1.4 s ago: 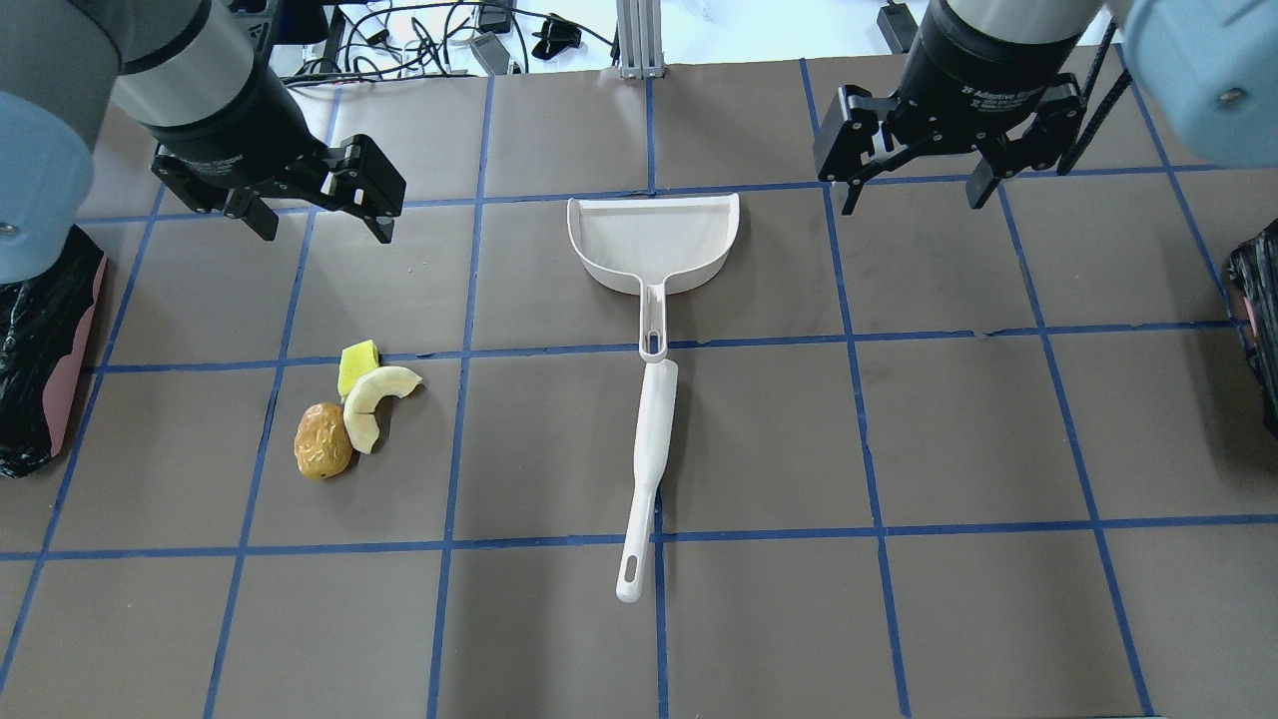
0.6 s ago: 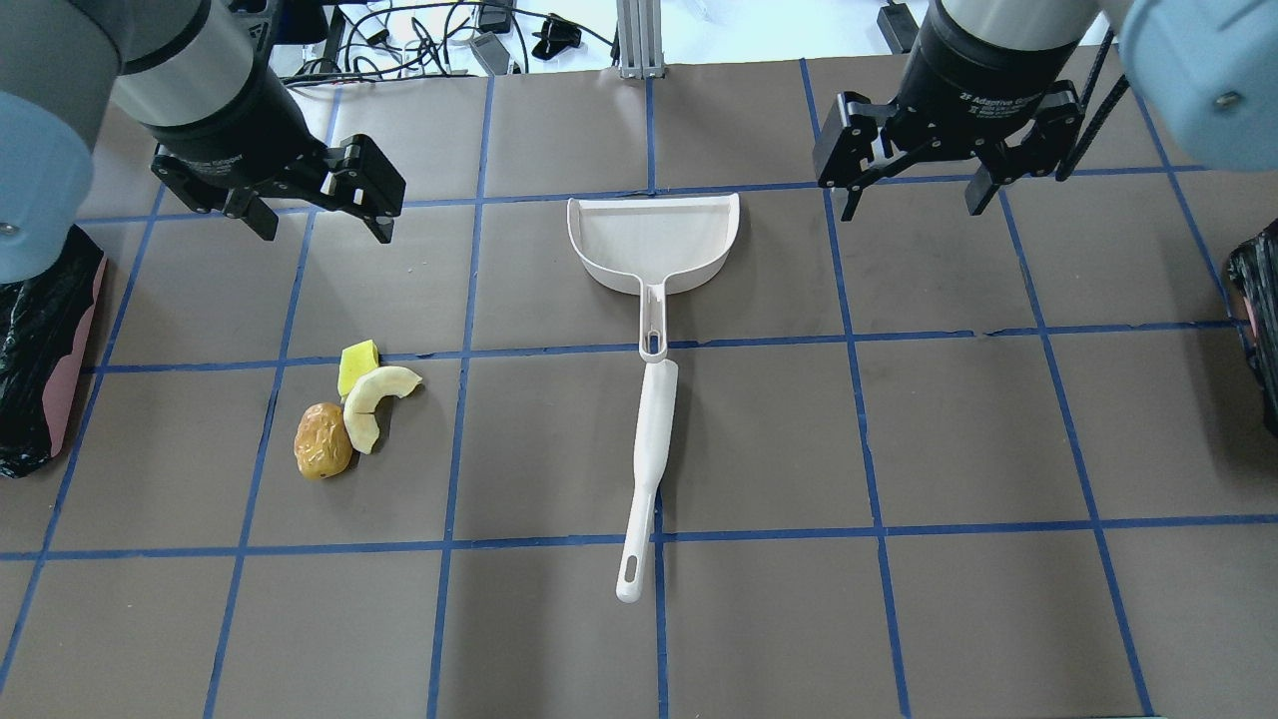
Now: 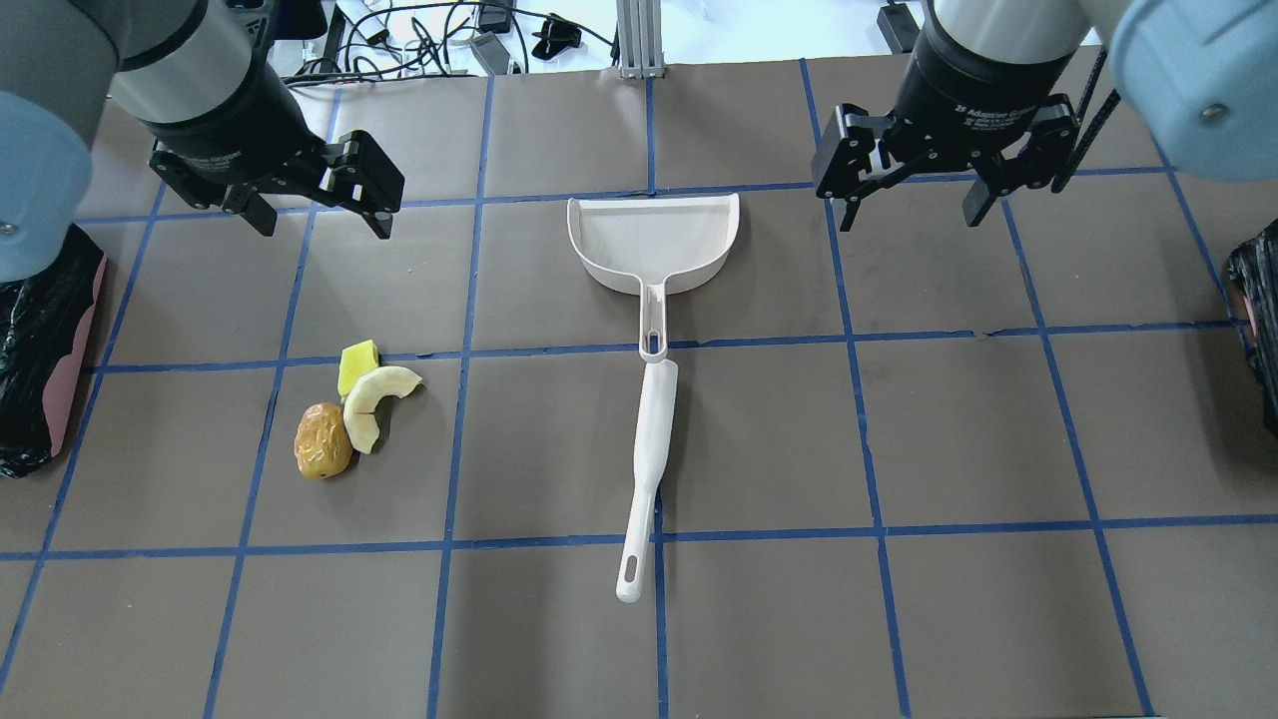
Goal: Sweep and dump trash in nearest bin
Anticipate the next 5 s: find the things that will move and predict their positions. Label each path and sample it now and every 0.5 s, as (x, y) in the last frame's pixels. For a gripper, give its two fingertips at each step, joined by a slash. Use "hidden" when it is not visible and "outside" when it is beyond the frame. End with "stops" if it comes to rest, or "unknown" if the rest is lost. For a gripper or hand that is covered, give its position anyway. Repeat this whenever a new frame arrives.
white dustpan: (653, 256) (653, 256) (653, 256) (653, 256) (653, 256) (653, 256) (653, 256) (653, 256) (658, 256) (662, 246) (611, 179)
robot's left gripper: (280, 228)/(386, 231) (283, 219)/(388, 222) (297, 233)/(398, 235) (333, 235)/(427, 229) (425, 211)/(509, 204) (537, 243)/(617, 241) (602, 282)/(678, 279) (626, 315)/(700, 315) (630, 331)/(694, 333) (646, 338)/(672, 339) (597, 266)/(624, 270)
robot's right gripper: (846, 221)/(964, 217) (846, 222)/(964, 219) (807, 276)/(921, 265) (740, 379)/(850, 367) (730, 393)/(839, 384) (722, 418)/(829, 414) (662, 478)/(756, 484) (612, 537)/(695, 549) (603, 548)/(678, 559) (618, 552)/(662, 559) (627, 551)/(650, 554)

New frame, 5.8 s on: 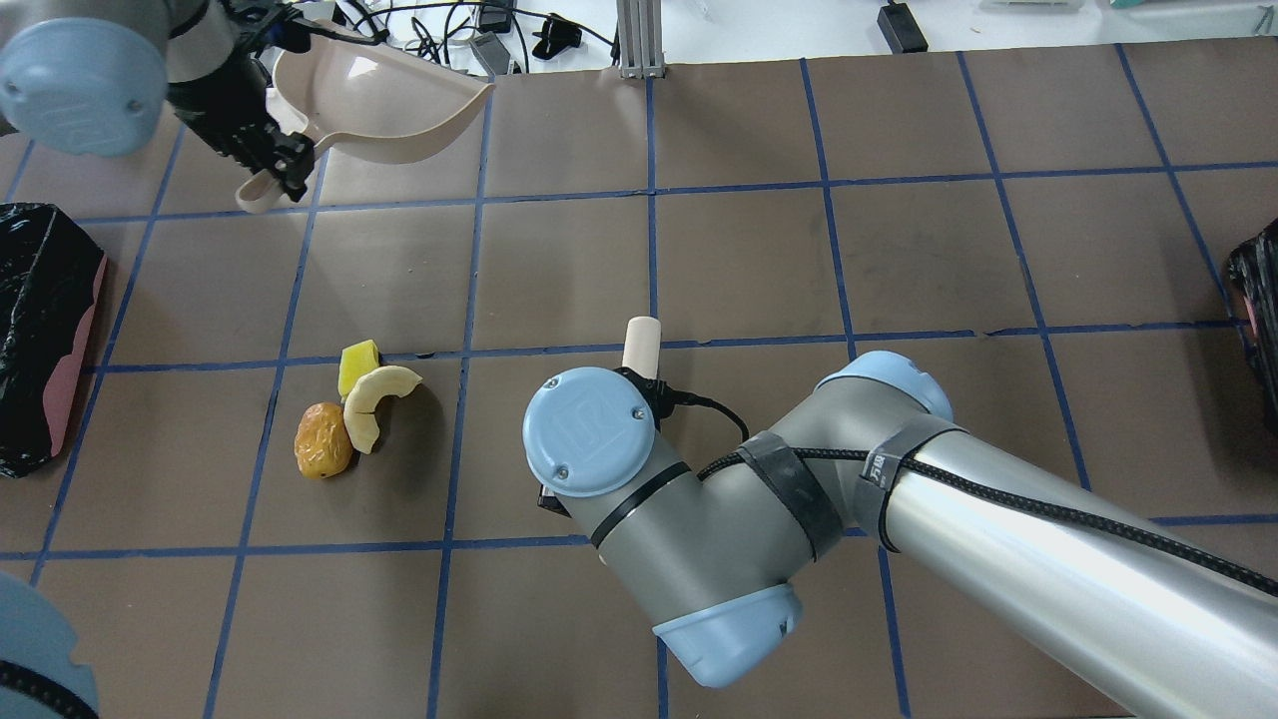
white dustpan: (363, 110) (259, 196) (179, 283) (161, 352) (184, 361) (202, 369) (208, 374) (212, 377) (220, 377) stops
white hand brush: (627, 435) (614, 423) (590, 411) (557, 401) hidden hidden (399, 443) (373, 443) (344, 459) (319, 475) (311, 473)
robot's left gripper: (282, 185)/(307, 195) (122, 237)/(136, 255) (6, 297)/(1, 320) (14, 330)/(4, 355) (49, 337)/(38, 361) (78, 332)/(66, 355) (85, 337)/(72, 359) (91, 340)/(78, 362) stops
robot's right gripper: (608, 516)/(632, 520) (594, 502)/(618, 505) (573, 490)/(597, 494) (531, 472)/(554, 477) (496, 467)/(518, 476) (443, 466)/(461, 479) (383, 463)/(396, 478) (349, 460)/(361, 475) (317, 481)/(330, 497) (290, 508)/(305, 522) (276, 510)/(293, 523)

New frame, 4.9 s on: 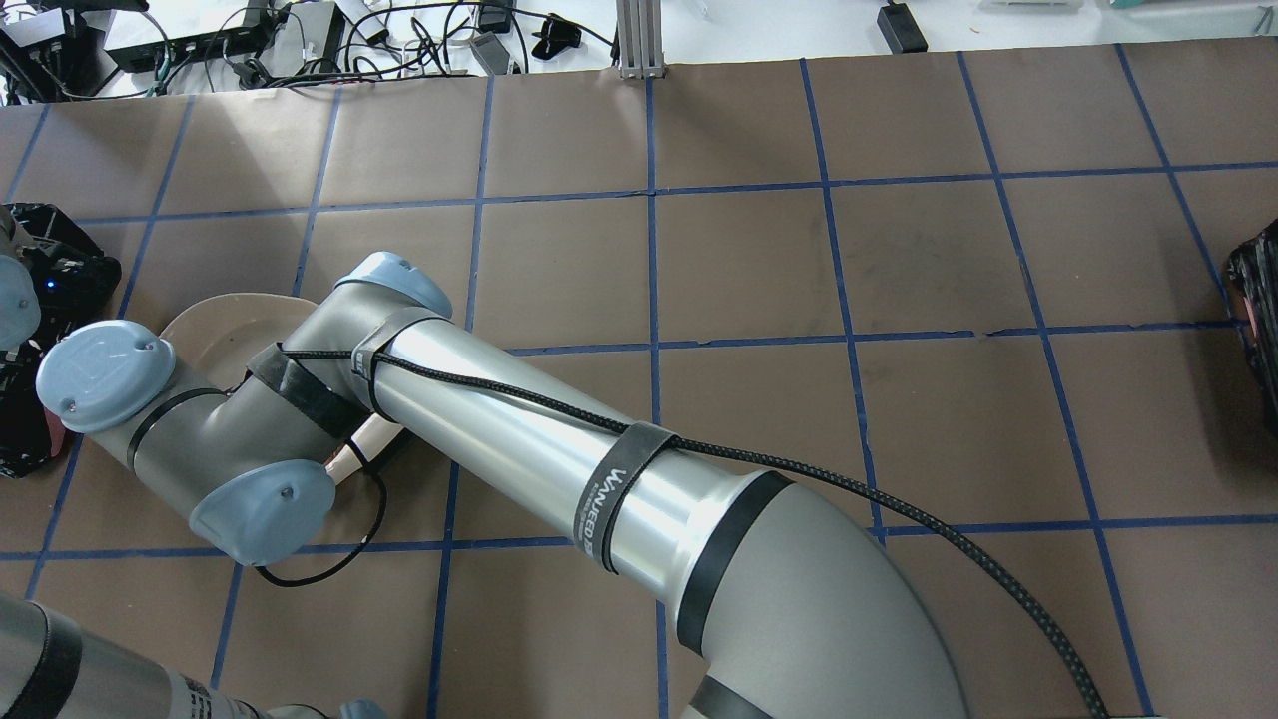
white dustpan: (228, 377) (228, 377) (227, 377) (215, 378) (215, 379) (223, 371) (231, 358) (206, 309) (123, 257) (37, 245) hidden
white hand brush: (316, 475) (301, 466) (258, 448) (245, 399) (254, 355) (292, 322) (350, 285) (492, 289) (597, 379) (641, 447) (659, 478)
yellow sponge piece: hidden hidden (290, 329) (276, 326) hidden hidden hidden (250, 273) (182, 224) hidden hidden
pale curved peel piece: hidden hidden hidden (244, 354) hidden hidden (256, 361) (227, 316) (164, 270) hidden hidden
orange-brown lump: hidden hidden hidden hidden (231, 436) (239, 425) (246, 409) (225, 364) (172, 314) hidden hidden
robot's left gripper: (95, 341)/(82, 363) (96, 341)/(84, 363) (96, 341)/(84, 363) (97, 341)/(84, 363) (101, 343)/(88, 364) (104, 342)/(92, 364) (124, 329)/(113, 352) (90, 316)/(86, 340) outside outside outside
robot's right gripper: (283, 511)/(299, 525) (252, 514)/(272, 525) (209, 520)/(234, 524) (213, 489)/(239, 487) (223, 445)/(249, 446) (223, 431)/(250, 434) (317, 378)/(342, 381) (476, 373)/(501, 375) (607, 481)/(632, 480) (651, 541)/(676, 538) (661, 563)/(686, 560)

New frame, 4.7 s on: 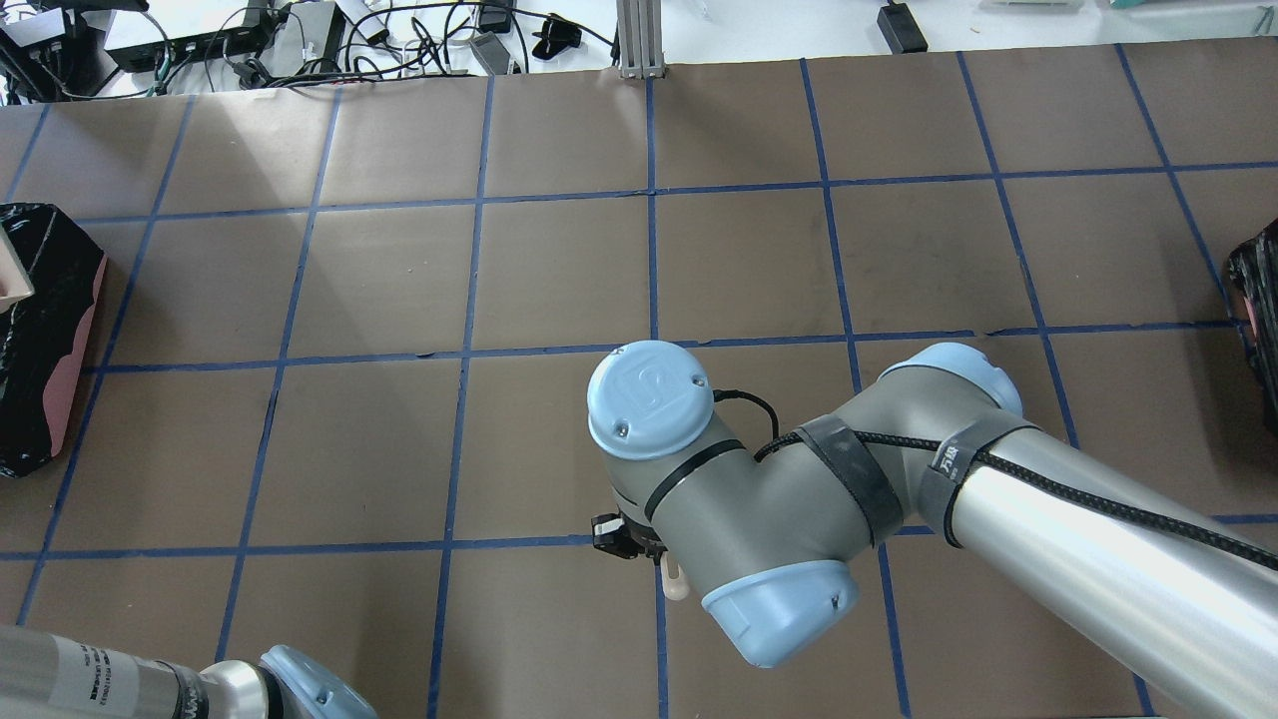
white dustpan: (0, 240) hidden hidden hidden hidden hidden hidden hidden hidden (36, 104) (139, 101)
robot's right gripper: (659, 555)/(683, 552) (660, 565)/(684, 563) (657, 564)/(681, 563) (656, 564)/(680, 562) (656, 564)/(680, 563) (657, 567)/(680, 565) (656, 566)/(681, 564) (643, 562)/(694, 558) (630, 531)/(688, 527) (615, 468)/(688, 461) (638, 383)/(738, 372)

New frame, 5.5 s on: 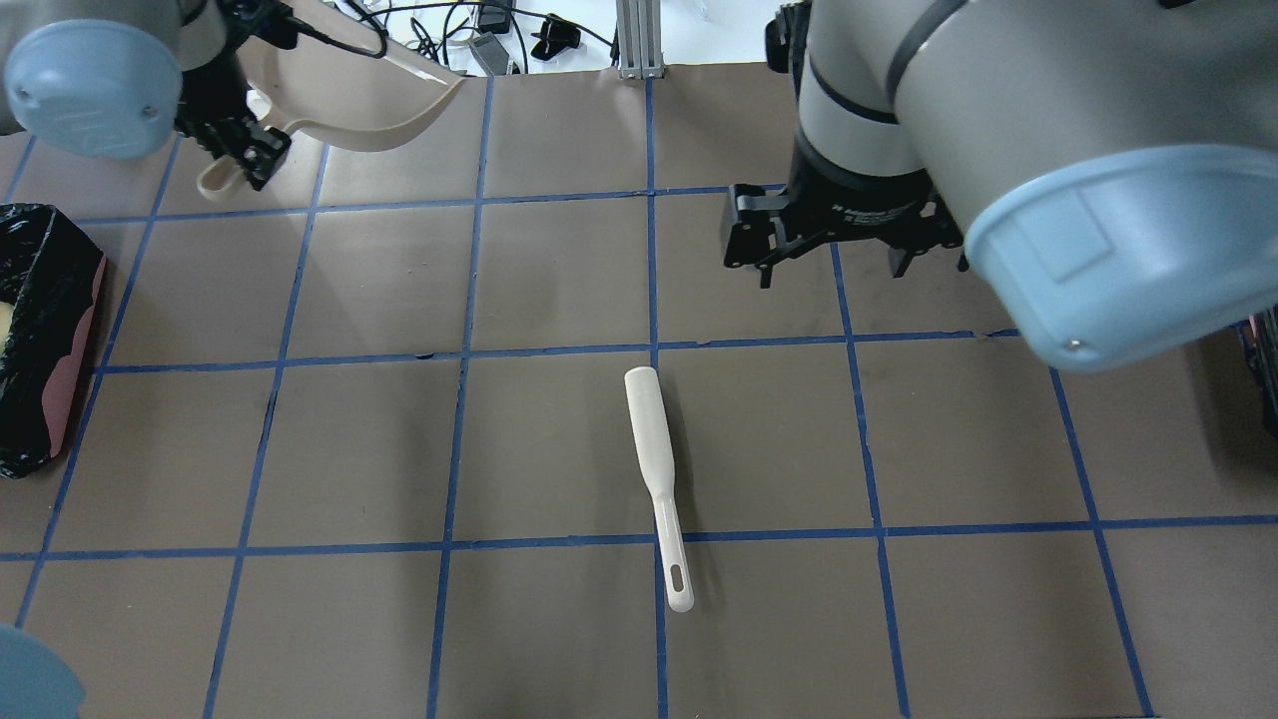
white dustpan: (335, 96) (478, 125) (589, 176) (639, 225) (655, 245) (660, 254) (665, 262) stops
robot's left gripper: (229, 169)/(257, 184) (418, 206)/(446, 213) (560, 268)/(588, 271) (620, 310)/(647, 311) (646, 335)/(673, 336) (648, 342)/(675, 343) (649, 344)/(675, 345) (638, 333)/(688, 334) (575, 276)/(653, 272) (423, 205)/(511, 194) (231, 204)/(336, 192)
robot's right gripper: (766, 276)/(886, 267) (842, 238)/(967, 232) (866, 256)/(985, 251) (872, 272)/(991, 267) stops

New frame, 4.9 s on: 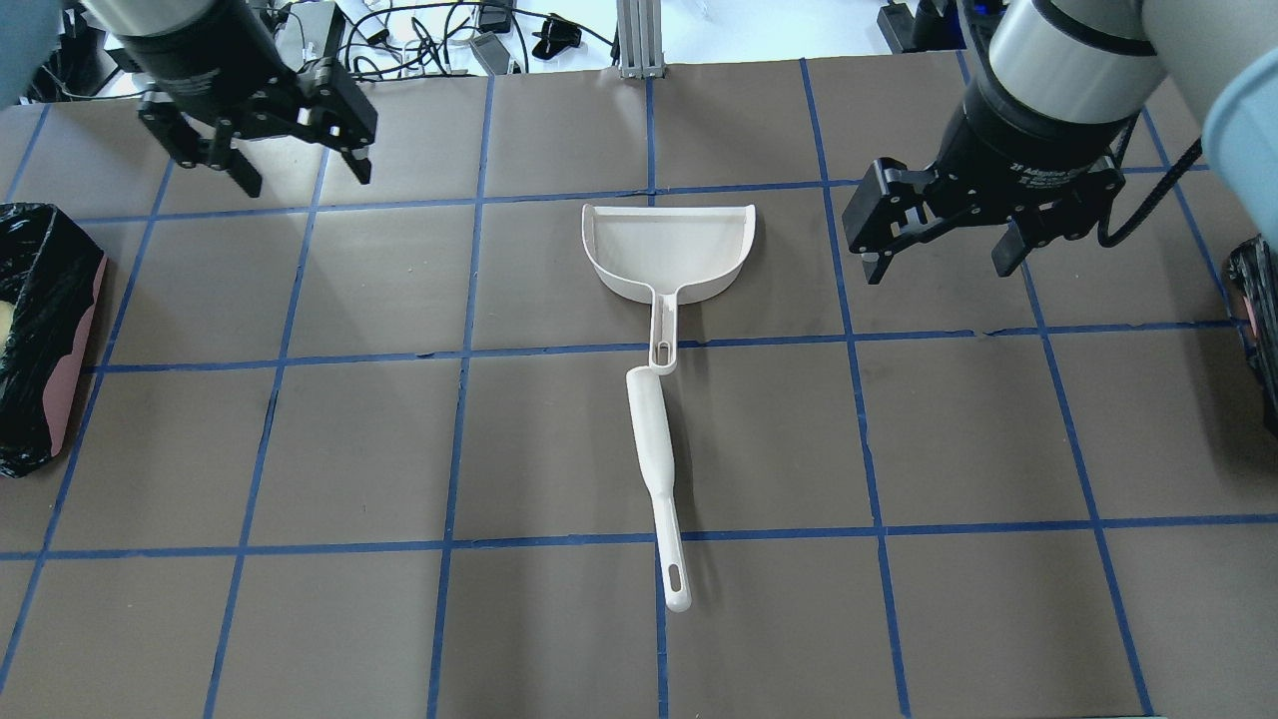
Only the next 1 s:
robot's left gripper: (272, 192)/(372, 180) (216, 248)/(324, 236) (219, 262)/(327, 250)
robot's right gripper: (874, 273)/(993, 267) (874, 260)/(994, 253) (882, 239)/(1004, 232)

